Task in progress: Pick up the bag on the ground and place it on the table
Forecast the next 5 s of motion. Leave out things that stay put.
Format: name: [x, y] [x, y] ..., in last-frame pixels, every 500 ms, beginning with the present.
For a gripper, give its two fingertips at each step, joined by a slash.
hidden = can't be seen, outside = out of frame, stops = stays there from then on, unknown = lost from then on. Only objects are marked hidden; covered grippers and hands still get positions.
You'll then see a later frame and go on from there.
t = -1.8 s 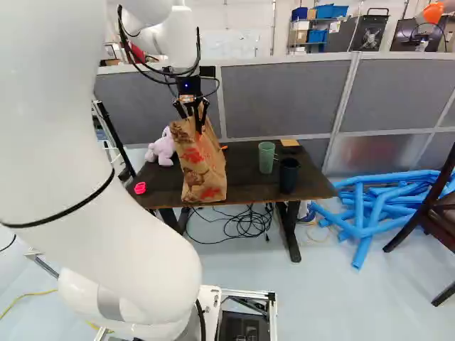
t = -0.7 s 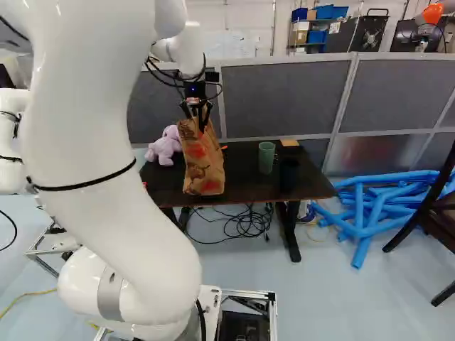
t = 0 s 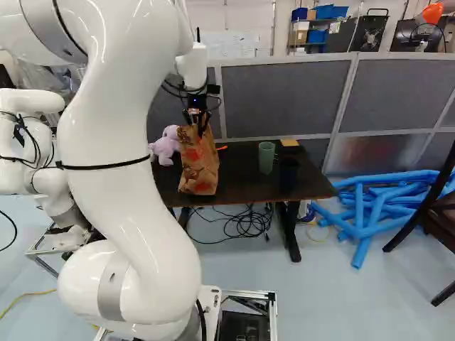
black gripper with orange fingertips: [198, 139]/[201, 141] [202, 141]/[205, 142] [193, 138]/[213, 142] [183, 134]/[218, 139] [180, 132]/[217, 137] [177, 129]/[215, 133] [176, 125]/[213, 127] [175, 123]/[211, 124] stops

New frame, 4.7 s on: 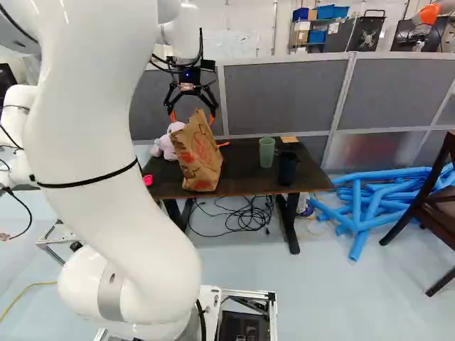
brown paper bag: [198, 153] [202, 148] [205, 145] [208, 142] [210, 141] stops
black gripper with orange fingertips: [174, 122]/[211, 124] [174, 122]/[211, 124] [174, 122]/[211, 124] [175, 123]/[212, 124] [175, 123]/[212, 124] [175, 123]/[212, 124] [176, 125]/[214, 126] [181, 129]/[218, 129] [186, 130]/[223, 131] [192, 131]/[229, 132] [196, 133]/[233, 135]

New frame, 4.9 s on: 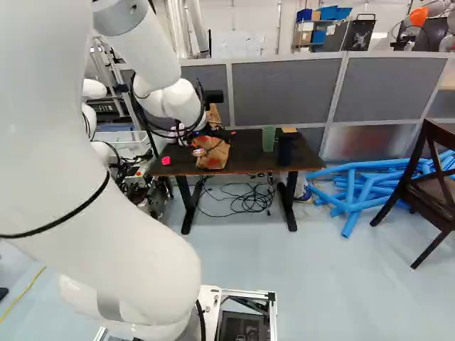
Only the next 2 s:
black gripper with orange fingertips: [197, 131]/[233, 134] [194, 140]/[230, 143] [191, 148]/[227, 152] [188, 152]/[228, 157] [186, 156]/[228, 161]

